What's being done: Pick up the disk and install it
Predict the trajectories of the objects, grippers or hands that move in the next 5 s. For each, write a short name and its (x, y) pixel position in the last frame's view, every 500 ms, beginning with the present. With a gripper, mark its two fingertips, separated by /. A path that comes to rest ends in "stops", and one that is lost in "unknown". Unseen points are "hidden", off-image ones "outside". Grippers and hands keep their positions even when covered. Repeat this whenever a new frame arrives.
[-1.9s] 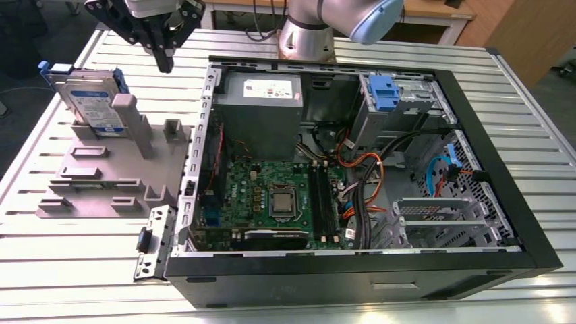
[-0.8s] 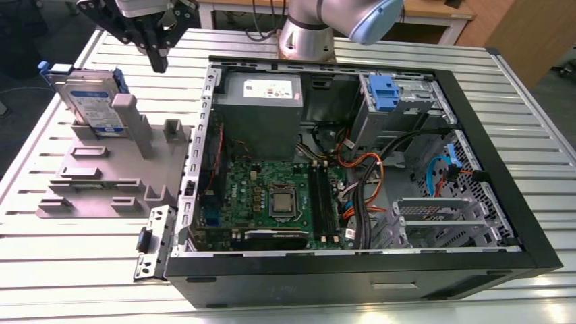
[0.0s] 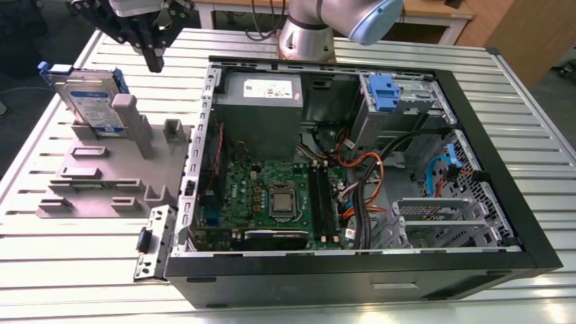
gripper: (159, 68)/(159, 68) (157, 68)/(157, 68) (155, 68)/(155, 68) (153, 68)/(153, 68) (152, 68)/(152, 68) (152, 68)/(152, 68) (150, 68)/(150, 68) (148, 68)/(148, 68) (146, 67)/(145, 67) stops

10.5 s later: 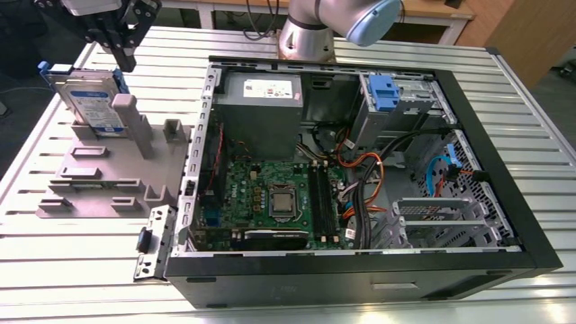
gripper: (131, 68)/(131, 68) (130, 68)/(130, 68) (129, 68)/(128, 68) (128, 68)/(127, 68) (127, 68)/(126, 68) (125, 68)/(125, 68) (124, 69)/(124, 69) stops

